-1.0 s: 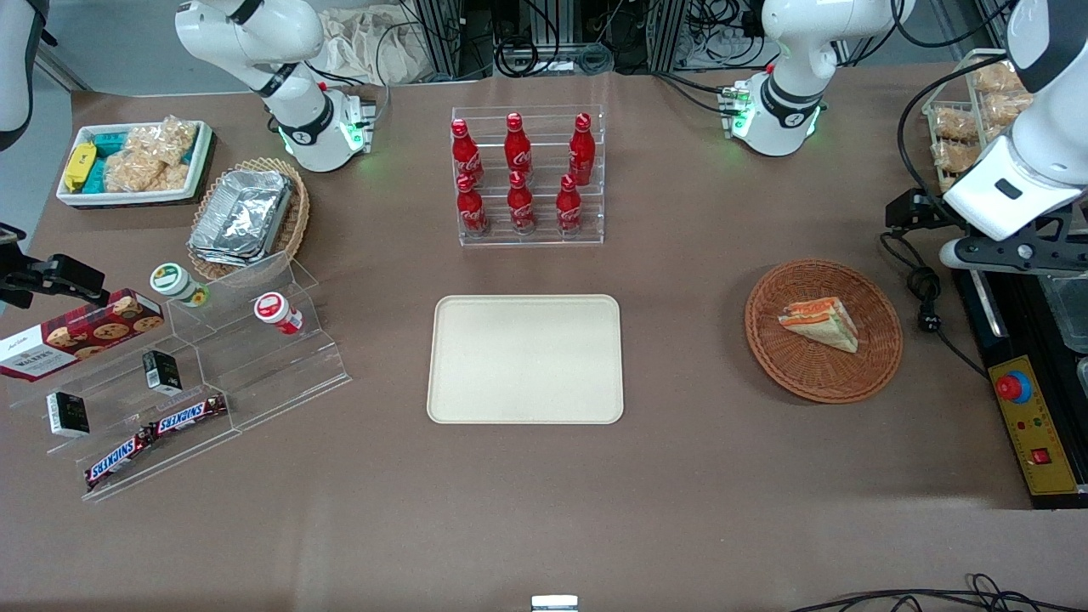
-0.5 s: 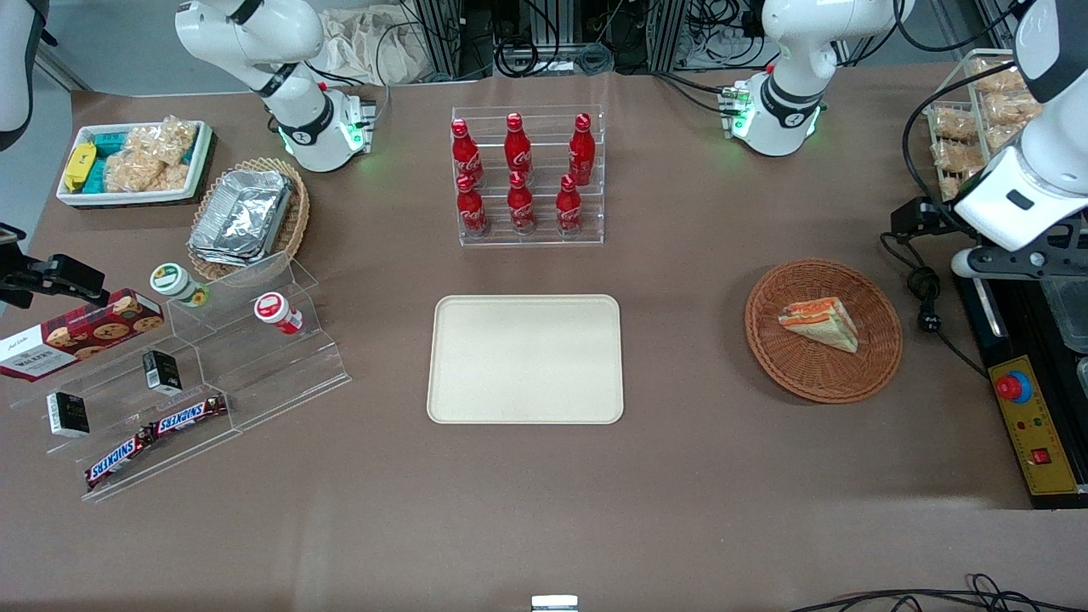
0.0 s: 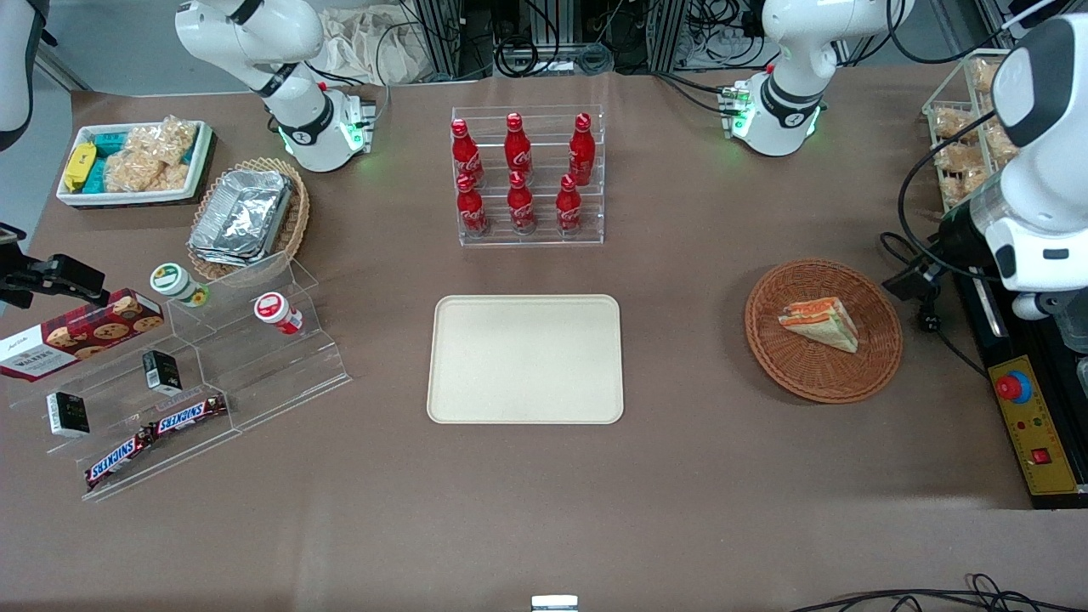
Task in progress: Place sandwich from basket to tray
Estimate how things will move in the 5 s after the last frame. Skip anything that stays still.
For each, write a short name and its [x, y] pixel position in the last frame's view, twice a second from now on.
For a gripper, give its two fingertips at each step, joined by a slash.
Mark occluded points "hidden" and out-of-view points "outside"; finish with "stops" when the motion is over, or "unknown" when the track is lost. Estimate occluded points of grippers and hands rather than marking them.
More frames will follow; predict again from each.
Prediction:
triangular sandwich: [823, 323] [823, 323] [823, 323] [823, 323] [837, 326] [851, 329] [838, 315] [804, 289] [649, 299] [581, 333] [589, 370]
gripper: [899, 299]/[937, 256] [879, 342]/[882, 294] [852, 338]/[850, 295] [838, 332]/[836, 291] [829, 342]/[828, 311] [840, 341]/[840, 329] [906, 316]/[910, 305] [793, 284]/[804, 278] [629, 279]/[640, 277] [572, 321]/[583, 321] [582, 369]/[592, 368]

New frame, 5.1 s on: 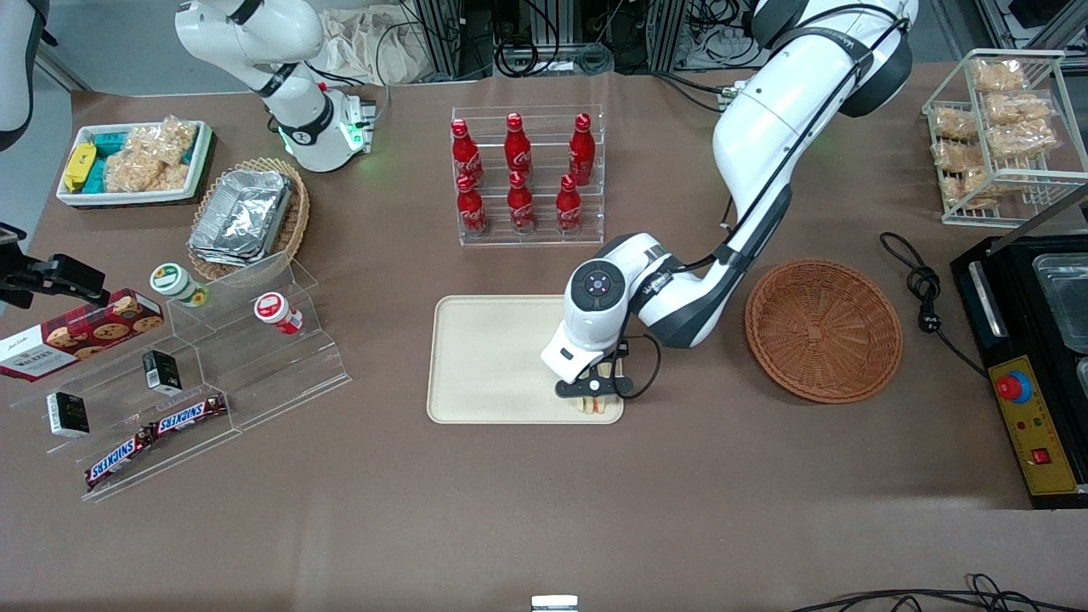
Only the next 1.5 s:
gripper: [582, 370]/[591, 369] [562, 383]/[602, 380] [644, 391]/[702, 379] [833, 331]/[903, 331]

